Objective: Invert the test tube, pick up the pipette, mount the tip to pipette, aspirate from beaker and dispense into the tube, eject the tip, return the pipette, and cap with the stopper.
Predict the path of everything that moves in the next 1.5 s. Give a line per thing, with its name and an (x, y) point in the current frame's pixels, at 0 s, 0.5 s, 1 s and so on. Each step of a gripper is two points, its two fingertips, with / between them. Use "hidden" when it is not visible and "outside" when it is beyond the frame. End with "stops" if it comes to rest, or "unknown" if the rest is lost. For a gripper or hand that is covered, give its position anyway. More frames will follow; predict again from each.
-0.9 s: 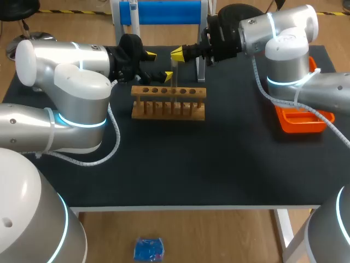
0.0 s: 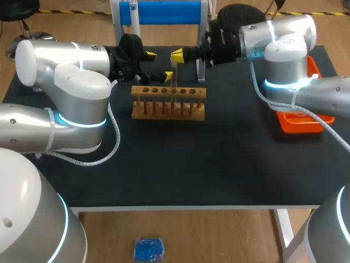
robot's right gripper: (169, 59)/(169, 59) (171, 55)/(171, 53) (178, 51)/(178, 33) (189, 53)/(187, 32)

